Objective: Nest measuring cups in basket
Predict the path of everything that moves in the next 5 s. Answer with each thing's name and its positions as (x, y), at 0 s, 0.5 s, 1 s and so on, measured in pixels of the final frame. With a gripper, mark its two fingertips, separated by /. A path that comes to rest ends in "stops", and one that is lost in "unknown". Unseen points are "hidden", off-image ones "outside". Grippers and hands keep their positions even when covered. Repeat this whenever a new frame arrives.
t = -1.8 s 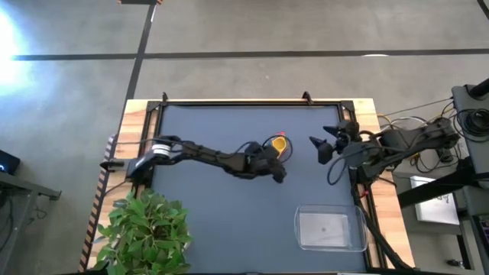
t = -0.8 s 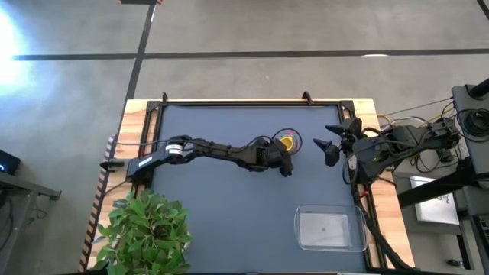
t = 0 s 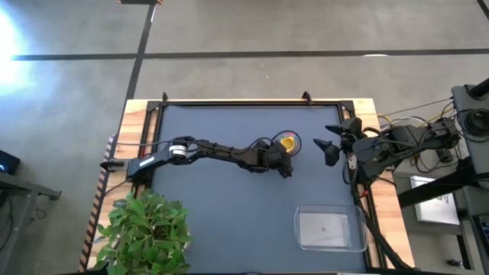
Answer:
nested colorful measuring cups: (285, 146) (287, 155) (278, 155) (274, 155) (272, 156) (271, 156) (270, 157) (277, 156) stops
robot's left gripper: (276, 151)/(285, 159) (278, 162)/(282, 167) (259, 163)/(263, 167) (262, 159)/(270, 169) (255, 143)/(263, 153) (249, 153)/(255, 158) (250, 160)/(254, 164) (269, 166)/(273, 171) (284, 163)/(287, 169) (260, 150)/(263, 156) (253, 149)/(256, 155)
robot's right gripper: (314, 139)/(325, 128) (315, 139)/(326, 127) (315, 139)/(326, 126) (316, 140)/(326, 127) (313, 149)/(323, 135) (305, 158)/(313, 144) (296, 165)/(296, 165) (298, 160)/(298, 160) (303, 155)/(303, 155) (301, 156)/(302, 151) (292, 157)/(295, 146)

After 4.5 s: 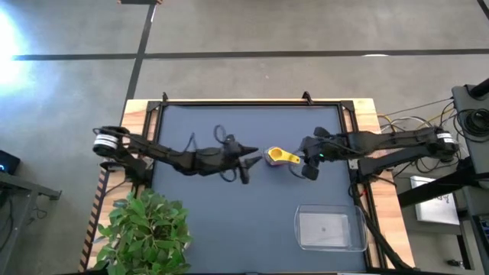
nested colorful measuring cups: (280, 157) (280, 157) (280, 157) (280, 157) (280, 157) (280, 157) (280, 157) (280, 157) (280, 157) (287, 154) (300, 161)
robot's right gripper: (301, 156)/(302, 151) (292, 157)/(295, 146) (286, 155)/(290, 142) (291, 155)/(295, 143) (292, 158)/(297, 142) (294, 162)/(298, 147) (290, 169)/(293, 153) (290, 166)/(293, 152) (292, 163)/(293, 156) (297, 161)/(298, 156) (313, 169)/(314, 163)

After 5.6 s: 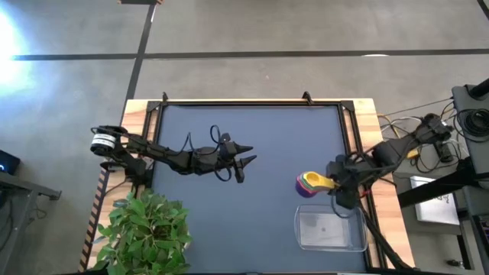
nested colorful measuring cups: (313, 184) (318, 201) (323, 217) (324, 223) (322, 223) (320, 223) (321, 224) stops
robot's right gripper: (329, 191)/(329, 186) (339, 212)/(339, 206) (344, 227)/(343, 220) (341, 225)/(341, 219) (339, 228)/(338, 221) (336, 228)/(335, 221) (338, 232)/(338, 224) (338, 234)/(337, 225) (325, 207)/(324, 199) (318, 189)/(318, 189) (301, 188)/(301, 188)

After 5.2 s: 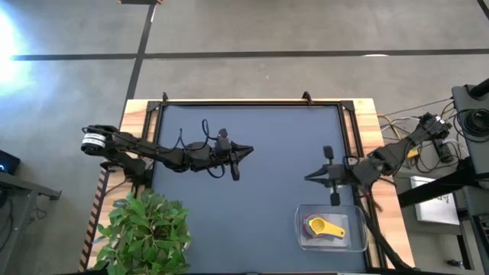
robot's left gripper: (254, 148)/(254, 148) (241, 141)/(241, 141) (223, 142)/(223, 142) (208, 149)/(208, 149) (202, 152)/(202, 152) (192, 151)/(192, 151) stops
robot's right gripper: (304, 180)/(304, 180) (319, 162)/(319, 162) (317, 168)/(317, 168) (312, 175)/(312, 175) (311, 177)/(311, 177) (311, 177)/(311, 177) stops

